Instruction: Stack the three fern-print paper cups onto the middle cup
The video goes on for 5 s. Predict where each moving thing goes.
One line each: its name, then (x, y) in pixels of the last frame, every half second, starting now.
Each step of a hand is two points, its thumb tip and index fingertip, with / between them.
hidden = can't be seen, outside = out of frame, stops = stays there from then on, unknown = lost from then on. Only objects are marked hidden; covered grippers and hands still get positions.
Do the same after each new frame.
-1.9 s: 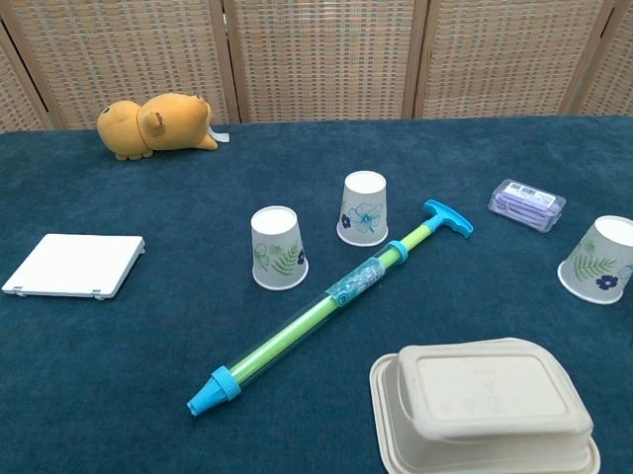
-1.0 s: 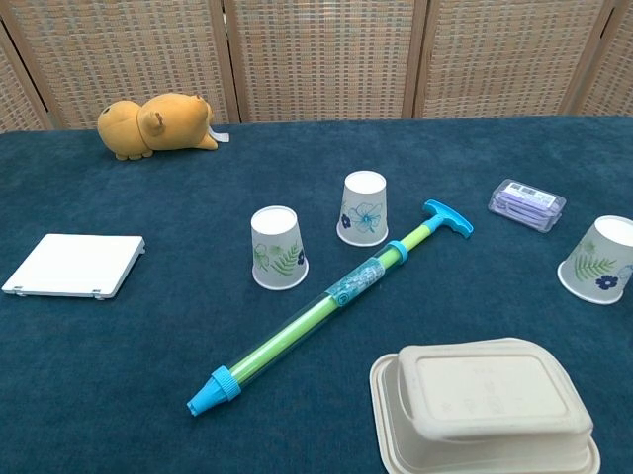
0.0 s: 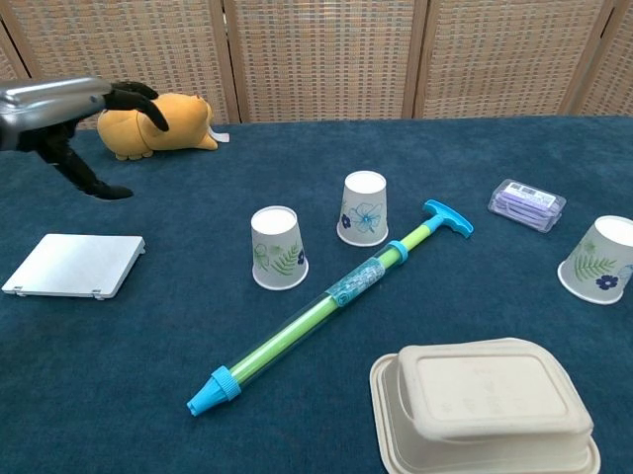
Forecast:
fern-print paper cup: (278, 249) (278, 249) (278, 249) (280, 251) (296, 219) (358, 144) (393, 134) (384, 147) (371, 159) (362, 158) (367, 203)
left robot hand: (130, 193)/(165, 128) (191, 215)/(225, 157) (241, 235)/(275, 182) (270, 253)/(293, 212) (287, 221)/(307, 179) (352, 146)/(370, 99) (390, 136)/(406, 90) (382, 148)/(397, 105) (372, 160)/(387, 120) (360, 161)/(376, 118) (362, 179)/(391, 103)

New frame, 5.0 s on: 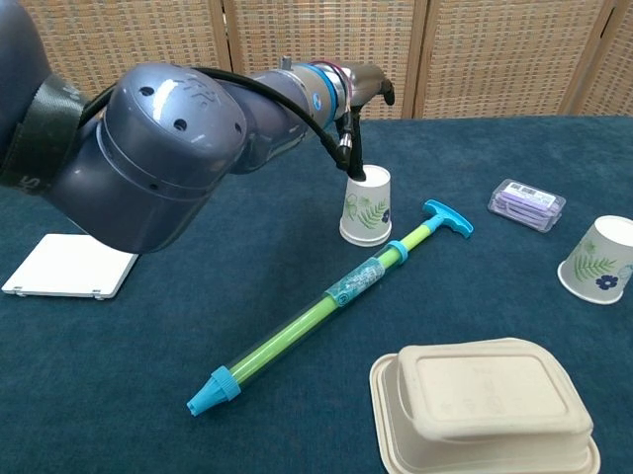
fern-print paper cup: (600, 261) (600, 261) (600, 261) (600, 261) (600, 261) (600, 261) (601, 261) (607, 261) (590, 205) (521, 145) (439, 131)
left robot hand: (362, 179)/(391, 103) (302, 161)/(332, 51) (66, 205)/(89, 67) outside outside outside outside outside outside outside outside
right robot hand: outside outside outside outside (619, 262)/(585, 180) (620, 272)/(589, 207) (610, 275)/(589, 227) (612, 275)/(596, 233) (590, 224)/(578, 179) (522, 164)/(507, 119) (440, 150)/(424, 106)

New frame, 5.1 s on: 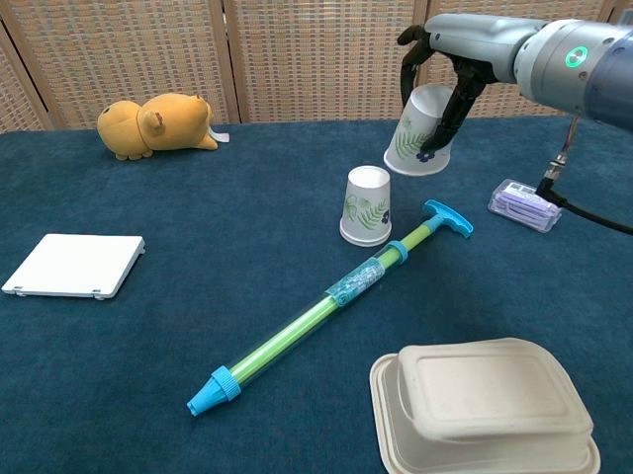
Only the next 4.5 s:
fern-print paper cup: (422, 130) (390, 140) (380, 158) (372, 164) (370, 164) (370, 164) (370, 164) (369, 171) (368, 190) (367, 198)
right robot hand: (423, 149)/(407, 106) (390, 158)/(373, 115) (385, 166)/(363, 122) (394, 173)/(363, 110) (466, 183)/(429, 106) (472, 188)/(432, 108) (430, 188)/(391, 112) (413, 192)/(376, 119) (404, 200)/(363, 125) (465, 215)/(420, 116)

